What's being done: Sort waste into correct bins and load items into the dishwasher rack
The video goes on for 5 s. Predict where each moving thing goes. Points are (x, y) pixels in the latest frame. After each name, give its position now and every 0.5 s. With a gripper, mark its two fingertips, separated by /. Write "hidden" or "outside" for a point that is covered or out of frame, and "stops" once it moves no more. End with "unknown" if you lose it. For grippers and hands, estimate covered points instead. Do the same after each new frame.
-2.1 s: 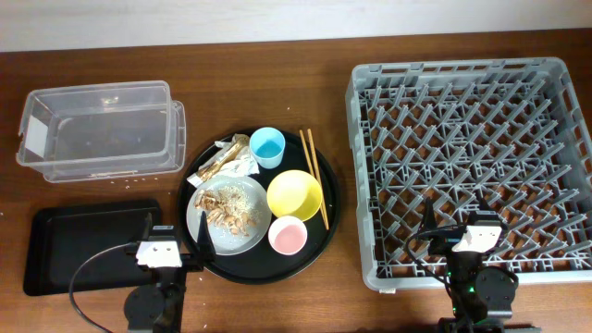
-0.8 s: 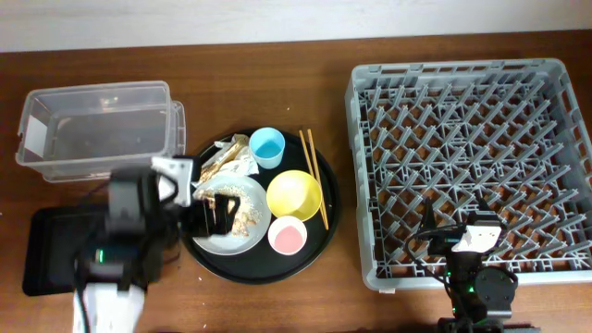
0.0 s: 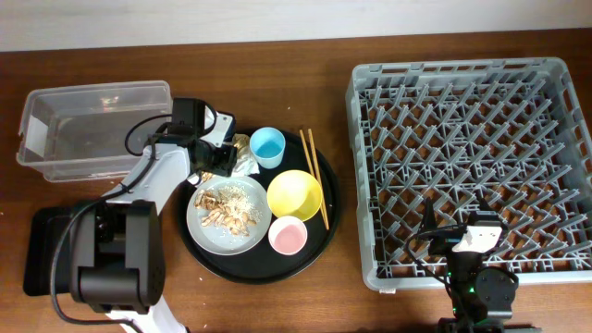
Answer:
gold wrapper: (218, 160) (215, 154) (113, 146) (106, 148) (106, 148) (106, 148) (106, 148) hidden (106, 148) hidden hidden
crumpled white napkin: (228, 159) (228, 159) (228, 159) (228, 159) (227, 158) (220, 145) (135, 102) (119, 138) stops
robot's left gripper: (212, 151)/(234, 157) (218, 145)/(218, 145) (89, 112)/(123, 85) (216, 126)/(240, 125) (219, 159)/(233, 158) (213, 127)/(213, 127) (108, 85)/(108, 85) (122, 95)/(149, 80) (188, 178)/(213, 172) (113, 198)/(159, 173) (113, 198)/(159, 173)
robot's right gripper: (430, 199)/(480, 200) (430, 199)/(480, 200) (430, 199)/(480, 200) (430, 199)/(480, 200) (430, 199)/(480, 200) (430, 199)/(480, 200) (430, 199)/(480, 200) (430, 199)/(480, 200) (430, 199)/(480, 200) (406, 205)/(448, 197) (421, 214)/(431, 191)

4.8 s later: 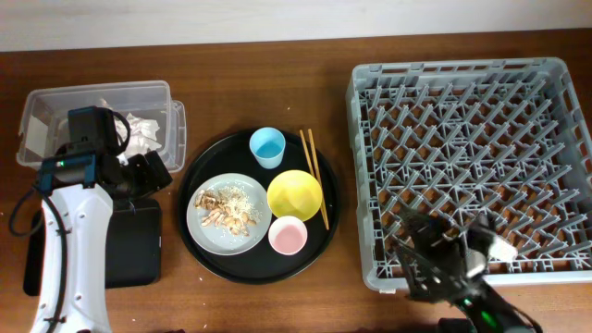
pink cup: (288, 235) (288, 235) hidden hidden hidden (455, 110) (444, 134) (441, 134) (451, 145) (457, 154) (458, 157)
robot's right gripper: (399, 243)/(403, 210) (365, 198)/(397, 189) (245, 263)/(282, 234) (266, 245)/(273, 240) (342, 161)/(342, 161) (465, 101)/(465, 101) (455, 122)/(454, 122) (452, 128)/(452, 129) (481, 143)/(480, 147) (533, 155)/(537, 161) (353, 190)/(398, 179)

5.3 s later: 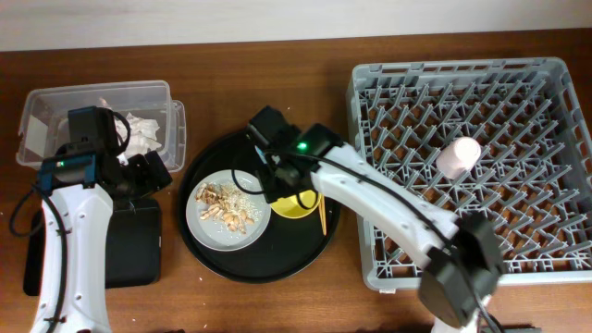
yellow bowl: (294, 191) (294, 191) (348, 153) (402, 136) (447, 116) (459, 73) (457, 114) (463, 118) hidden (463, 120) hidden
blue cup: (273, 148) (273, 148) (289, 152) stops
wooden chopstick: (321, 184) (321, 184) (332, 200) (330, 204) (330, 204) (330, 204) (330, 204) (330, 204) (330, 204) (330, 204) (349, 177)
wooden chopstick: (316, 182) (316, 182) (346, 190) (351, 191) stops
grey plate with food scraps: (228, 210) (228, 210) (229, 198) stops
robot's right gripper: (269, 190)/(292, 182) (272, 212)/(277, 210) (291, 173)/(291, 173) (413, 112)/(413, 112) (464, 105)/(464, 105) (465, 73)/(465, 73) (522, 86)/(526, 107) (466, 108)/(467, 108) (451, 99)/(476, 106) (323, 195)/(340, 198) (322, 210)/(331, 212)

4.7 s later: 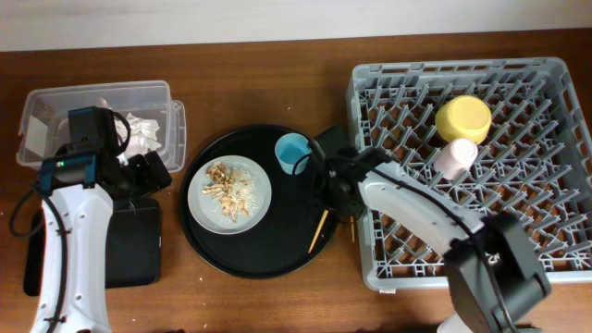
pink cup: (456, 158) (456, 158) (456, 158) (456, 158) (456, 158) (460, 158) (473, 155) stops
yellow bowl: (463, 120) hidden hidden (463, 120) (463, 120) (466, 120) (477, 118) (482, 117) stops
wooden chopstick: (330, 204) (362, 159) (394, 114) (387, 138) (385, 148) (387, 148) (399, 148) stops
wooden chopstick: (351, 191) (351, 191) (351, 191) (351, 191) (351, 191) (351, 191) (351, 191) (351, 191) (351, 191) (350, 193) (383, 163)
grey dishwasher rack: (474, 172) (474, 172) (474, 172) (474, 172) (474, 172) (477, 172) (489, 170) stops
robot's right gripper: (320, 201)/(335, 205) (325, 208)/(326, 208) (395, 125)/(396, 125) (383, 145)/(420, 141) (329, 172)/(351, 170) (361, 168)/(361, 168) (362, 133)/(363, 133) (350, 146)/(369, 144) (339, 167)/(357, 168) (348, 166)/(358, 166) (400, 102)/(401, 102)

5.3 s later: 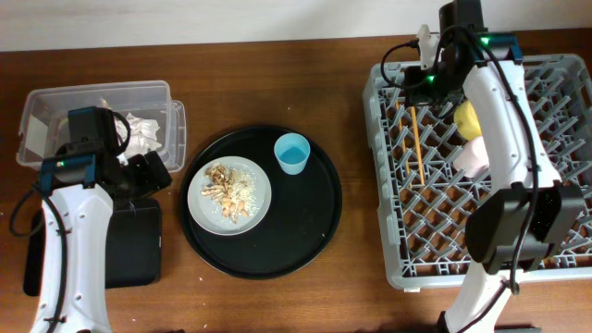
blue cup: (292, 154) (292, 154) (292, 154) (335, 124) (424, 115) (457, 163) (450, 156) (444, 161) (434, 169) (446, 185) (462, 196)
wooden chopstick: (416, 132) (399, 147) (393, 152) stops
robot's right gripper: (410, 97)/(410, 97) (385, 113)/(413, 115) (249, 152)/(275, 139) (279, 153)/(279, 153) (458, 111)/(458, 111) (479, 159)/(479, 159) (466, 144)/(466, 144) (442, 153)/(442, 153) (456, 159)/(456, 159) (461, 175)/(462, 178) (498, 197)/(508, 208)

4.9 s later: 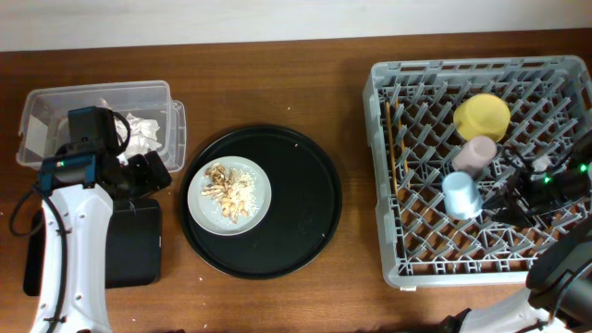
pink cup: (475, 155) (475, 155) (475, 155) (475, 155) (474, 156) (470, 157) (462, 158) stops
yellow bowl: (482, 117) (482, 117) (482, 117) (482, 117) (481, 118) (476, 119) (468, 119) stops
wooden chopstick: (403, 148) (403, 148) (403, 148) (403, 148) (403, 148) (398, 149) (390, 151) stops
wooden chopstick: (392, 151) (392, 151) (392, 151) (392, 151) (391, 151) (387, 153) (379, 154) stops
grey dishwasher rack: (491, 170) (491, 170) (491, 170) (491, 170) (490, 170) (486, 170) (479, 171) stops
robot's left gripper: (113, 198)/(158, 173) (113, 198)/(158, 173) (113, 198)/(158, 173) (113, 198)/(158, 173) (113, 198)/(158, 173) (113, 198)/(158, 173) (113, 198)/(158, 173) (157, 172)/(188, 139) (267, 200)/(314, 200) (264, 192)/(287, 190) (264, 201)/(276, 199)
robot's right gripper: (482, 206)/(490, 216) (472, 181)/(472, 181) (488, 198)/(488, 198) (356, 163)/(403, 159) (360, 149)/(387, 149) (360, 164)/(371, 163) (418, 80)/(473, 87) (514, 79)/(571, 100) stops

